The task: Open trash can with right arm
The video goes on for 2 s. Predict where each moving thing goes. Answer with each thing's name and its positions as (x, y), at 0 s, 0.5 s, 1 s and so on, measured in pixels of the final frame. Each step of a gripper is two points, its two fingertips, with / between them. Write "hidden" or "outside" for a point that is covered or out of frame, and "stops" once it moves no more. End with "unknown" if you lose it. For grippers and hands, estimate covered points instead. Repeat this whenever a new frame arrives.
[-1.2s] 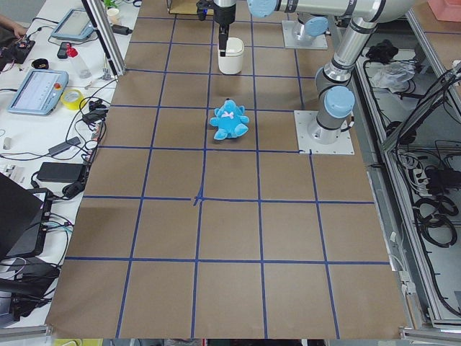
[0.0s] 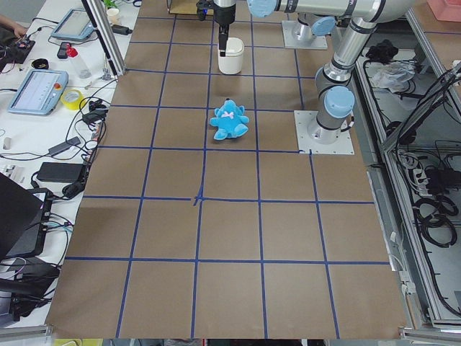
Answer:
right black gripper: (228, 24)/(228, 23) (230, 32)/(230, 31) (232, 40)/(232, 38) (232, 40)/(232, 39) (231, 28)/(231, 27)

